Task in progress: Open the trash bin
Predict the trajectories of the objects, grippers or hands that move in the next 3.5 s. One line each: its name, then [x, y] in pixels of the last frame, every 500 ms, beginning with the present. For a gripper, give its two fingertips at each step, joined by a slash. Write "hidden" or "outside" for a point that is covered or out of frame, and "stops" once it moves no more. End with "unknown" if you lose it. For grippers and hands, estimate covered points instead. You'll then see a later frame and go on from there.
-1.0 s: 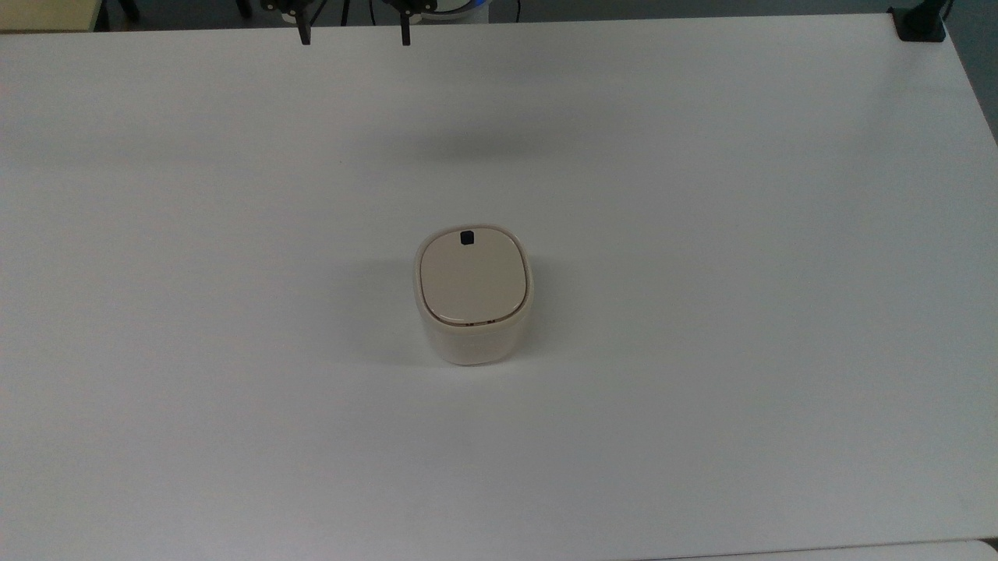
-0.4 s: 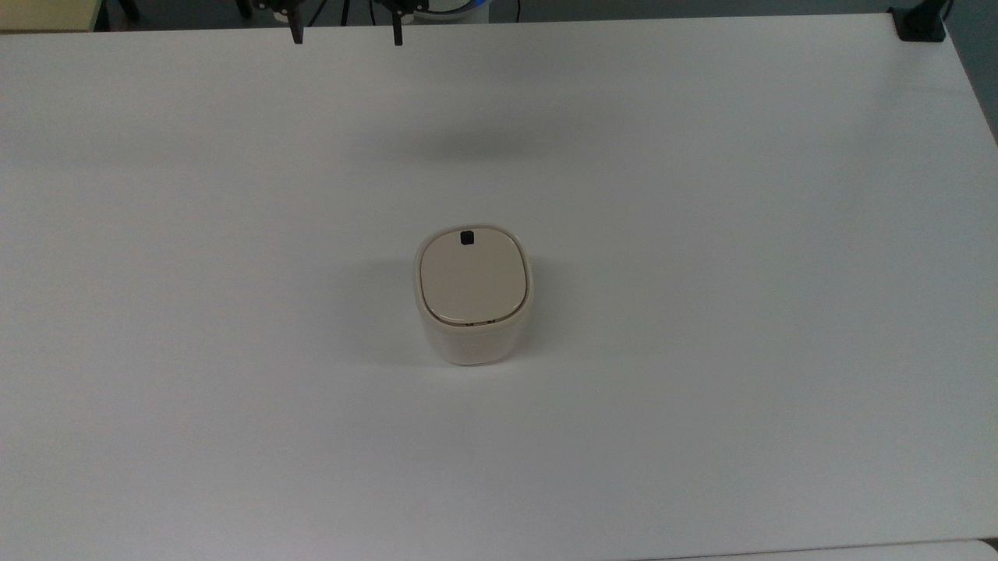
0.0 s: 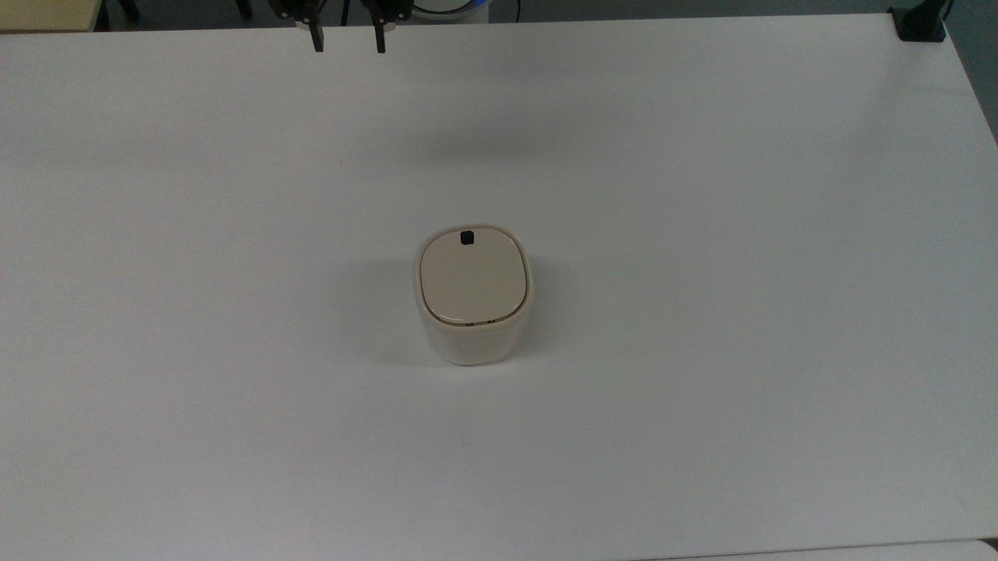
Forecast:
gripper: [323, 48]/[382, 49] [370, 82]/[379, 82] [425, 172]/[434, 171] [458, 232]/[468, 231] [473, 258]/[483, 257] [445, 198]/[456, 198] [375, 84]/[391, 84] [338, 56]/[398, 59]

